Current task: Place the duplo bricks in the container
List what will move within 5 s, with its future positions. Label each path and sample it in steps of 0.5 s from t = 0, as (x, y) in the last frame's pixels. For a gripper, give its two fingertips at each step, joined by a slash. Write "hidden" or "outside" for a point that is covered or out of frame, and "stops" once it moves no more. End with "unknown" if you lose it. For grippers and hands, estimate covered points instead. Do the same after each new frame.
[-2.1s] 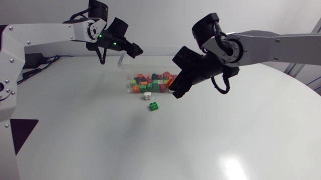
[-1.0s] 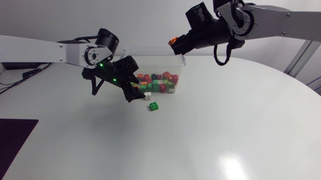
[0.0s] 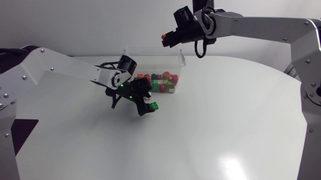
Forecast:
orange duplo brick: (165, 37) (163, 50) (161, 64) (159, 78) hidden hidden hidden hidden hidden (159, 78) (159, 78)
green duplo brick: (154, 106) (149, 103) (144, 101) (139, 98) (132, 82) (126, 67) (123, 55) (128, 50) (132, 44) (137, 62) (138, 76)
robot's left gripper: (150, 99)/(154, 114) (154, 101)/(157, 114) (151, 111)/(152, 116) (139, 99)/(141, 104) (130, 87)/(132, 92) (124, 63)/(127, 68) (120, 57)/(124, 61) (121, 47)/(124, 51) (129, 44)/(132, 47) (138, 45)/(146, 53) (133, 55)/(144, 64)
robot's right gripper: (163, 43)/(169, 41) (163, 54)/(178, 48) (162, 75)/(179, 67) (151, 98)/(167, 88) (143, 102)/(159, 94) (141, 102)/(157, 96) (139, 99)/(154, 95) (143, 101)/(151, 99) (148, 98)/(154, 96) (155, 79)/(162, 77) (165, 54)/(173, 53)

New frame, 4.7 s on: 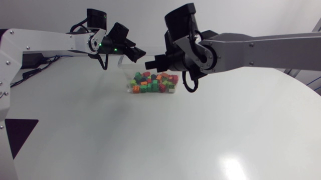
robot's left gripper: (136, 46)/(147, 55) (128, 54)/(140, 64) (115, 36)/(131, 50) (102, 27)/(121, 44) (68, 28)/(92, 45) (43, 46)/(70, 61) (35, 51)/(64, 66) (31, 63)/(64, 75) (29, 73)/(63, 84) (26, 84)/(61, 94) (27, 89)/(62, 98)
robot's right gripper: (160, 67)/(168, 66) (163, 46)/(171, 45) (157, 51)/(164, 50) (149, 59)/(162, 55) (164, 46)/(185, 40) (199, 40)/(226, 32) (242, 43)/(277, 37) (265, 58)/(304, 53) (277, 70)/(318, 66) (279, 84)/(320, 82) (280, 96)/outside

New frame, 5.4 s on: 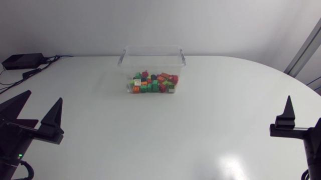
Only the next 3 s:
robot's left gripper: (34, 93)/(66, 101) (33, 94)/(66, 102) (32, 95)/(65, 104) (36, 99)/(67, 106) (39, 106)/(67, 109) stops
robot's right gripper: (282, 99)/outside (282, 104)/outside (282, 107)/outside (282, 111)/outside (268, 110)/(306, 109) (272, 109)/(307, 112) (274, 108)/(306, 114)

